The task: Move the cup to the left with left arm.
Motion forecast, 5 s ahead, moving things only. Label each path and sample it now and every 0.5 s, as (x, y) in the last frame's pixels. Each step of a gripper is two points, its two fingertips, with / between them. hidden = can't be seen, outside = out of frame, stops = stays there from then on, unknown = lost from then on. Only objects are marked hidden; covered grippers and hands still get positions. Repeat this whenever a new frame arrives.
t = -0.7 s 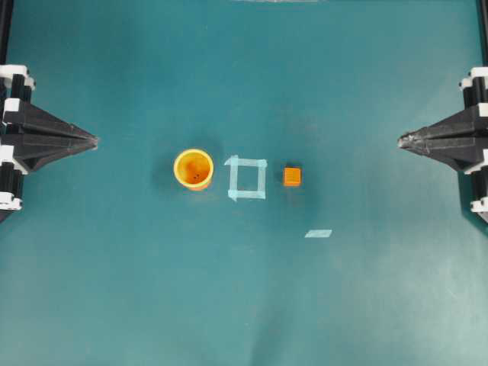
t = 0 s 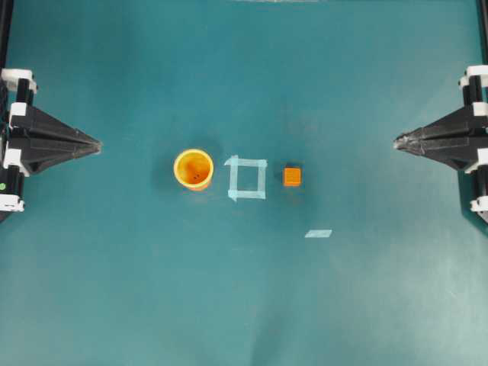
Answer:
orange plastic cup: (194, 169) (194, 169) (194, 169) (194, 169) (194, 169) (194, 169) (198, 169) (201, 170) (198, 171) (166, 173) (134, 176)
robot's left gripper: (103, 142)/(102, 151) (107, 127)/(102, 172) (130, 139)/(125, 189) (147, 141)/(144, 192) (164, 148)/(162, 196) (192, 150)/(190, 198) (207, 150)/(206, 197) (219, 151)/(219, 196) (219, 156)/(219, 197) (195, 157)/(194, 199) (156, 160)/(154, 202)

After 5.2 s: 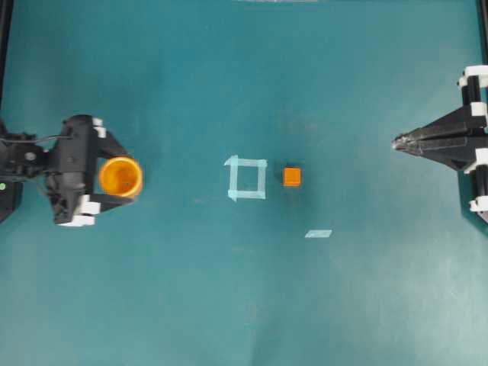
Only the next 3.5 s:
orange plastic cup: (120, 178) (88, 175) (77, 180) stops
robot's left gripper: (138, 159)/(135, 201) (102, 157)/(99, 199) (98, 164)/(93, 207) stops

